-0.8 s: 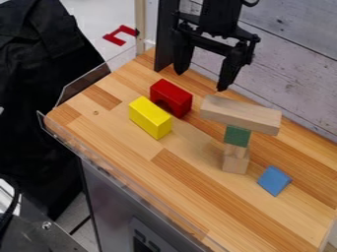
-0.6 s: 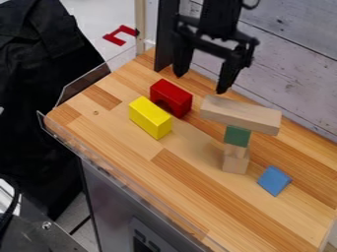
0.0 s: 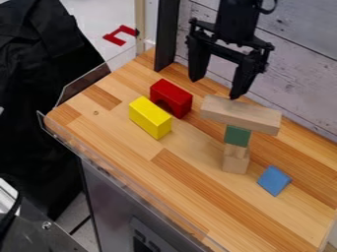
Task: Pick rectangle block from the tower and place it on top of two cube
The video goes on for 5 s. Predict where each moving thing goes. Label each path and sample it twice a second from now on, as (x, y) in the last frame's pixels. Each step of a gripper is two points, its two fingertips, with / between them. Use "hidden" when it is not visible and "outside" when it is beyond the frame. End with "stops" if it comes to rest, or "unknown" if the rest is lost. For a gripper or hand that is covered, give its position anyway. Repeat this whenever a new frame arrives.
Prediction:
long wooden rectangular block: (241, 115) (241, 115) (241, 115) (241, 115) (241, 115) (241, 115) (241, 115) (241, 116) (245, 122) (231, 102) (178, 72)
black robot gripper: (195, 80)/(233, 98) (213, 83)/(247, 107) (215, 84)/(244, 110) (216, 84)/(242, 114) (219, 82)/(241, 114) (226, 78)/(242, 110) (228, 89)/(243, 120) (233, 104)/(248, 135) (238, 115)/(251, 136) (225, 96)/(239, 112) (170, 67)/(188, 79)

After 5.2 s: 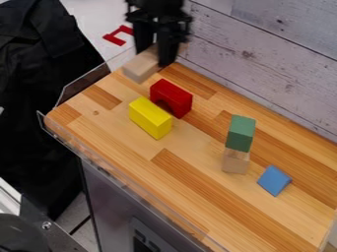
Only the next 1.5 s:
long wooden rectangular block: (154, 61) (156, 69) (158, 78) (160, 85)
black robot gripper: (145, 57)/(164, 66) (148, 66)/(166, 75) (150, 74)/(168, 85) (152, 82)/(170, 92)

